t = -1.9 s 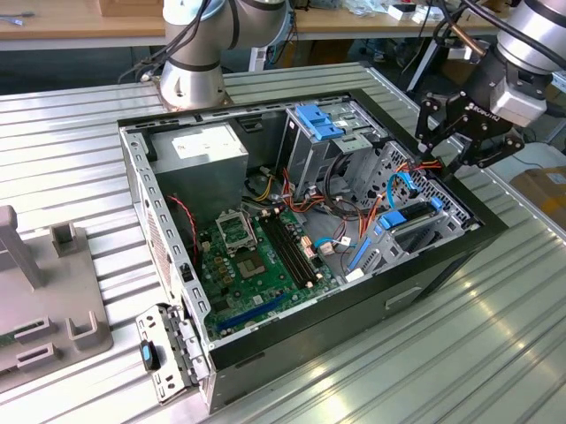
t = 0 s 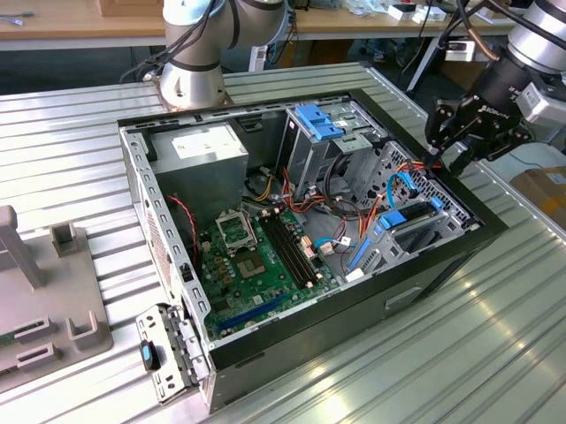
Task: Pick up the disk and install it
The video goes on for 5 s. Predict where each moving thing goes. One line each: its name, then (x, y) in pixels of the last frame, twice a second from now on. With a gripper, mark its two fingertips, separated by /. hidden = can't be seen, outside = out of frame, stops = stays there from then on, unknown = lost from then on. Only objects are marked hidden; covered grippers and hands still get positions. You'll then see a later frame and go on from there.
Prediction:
gripper: (430, 164)/(455, 170) (432, 164)/(456, 170) (432, 164)/(456, 170) (438, 166)/(449, 169) (439, 166)/(451, 169) (442, 164)/(454, 166) (441, 164)/(453, 167) (440, 165)/(453, 167) (441, 165)/(453, 167) (441, 165)/(453, 167) (445, 166)/(449, 166)

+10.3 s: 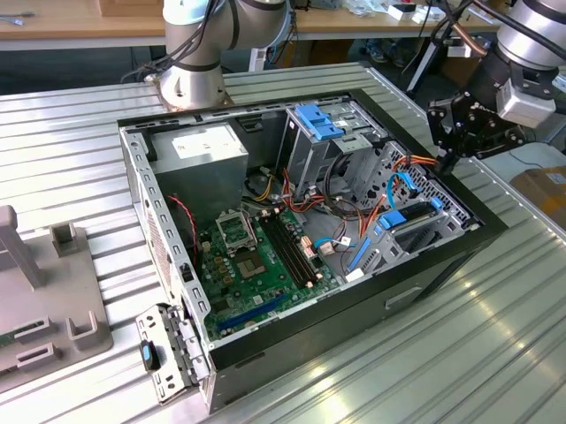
gripper: (442, 166)/(446, 167) (439, 167)/(443, 169) (437, 168)/(441, 170) (436, 169)/(440, 170) (437, 169)/(441, 171) (438, 170)/(442, 172) (439, 171)/(442, 173) (439, 171)/(443, 174) (440, 172)/(443, 174) (438, 170)/(442, 173) (430, 161)/(434, 164)

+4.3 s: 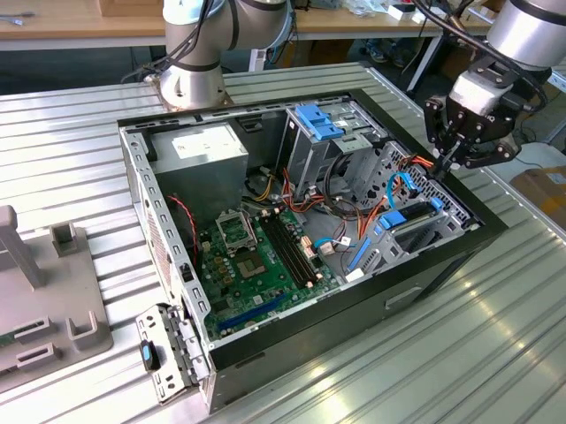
black SATA power connector with orange wires: (433, 168) (431, 164) (428, 161) (425, 158) (421, 160) (416, 162) (412, 164) (411, 164) (412, 165) (417, 169) (421, 174)
gripper: (439, 170)/(442, 173) (434, 166)/(437, 168) (430, 160)/(433, 163) (431, 162)/(434, 164) (428, 164)/(431, 166) (420, 166)/(423, 169) (415, 168)/(419, 171) (416, 168)/(419, 171) (417, 170)/(420, 173) (421, 173)/(424, 177) (426, 178)/(429, 181)

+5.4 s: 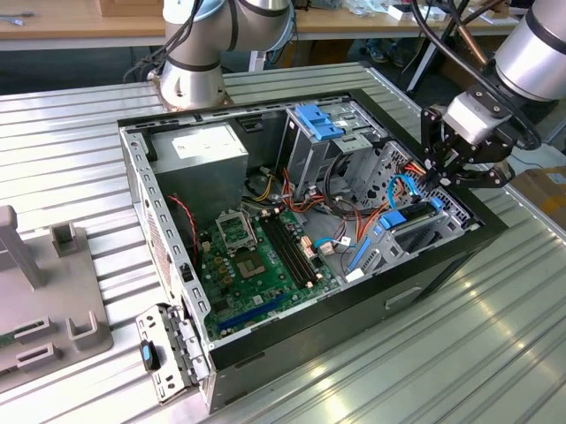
black SATA power connector with orange wires: (424, 177) (421, 179) (418, 181) (419, 180) (422, 178) (421, 175) (420, 172) (426, 172) (422, 178) (417, 186) (416, 192)
gripper: (430, 183)/(433, 186) (422, 187)/(425, 190) (422, 187)/(425, 190) (423, 185)/(427, 188) (427, 183)/(430, 186) (426, 179)/(429, 183) (425, 177)/(429, 180) (431, 175)/(434, 178) (433, 181)/(436, 185) (420, 193)/(423, 196) (420, 197)/(422, 201)

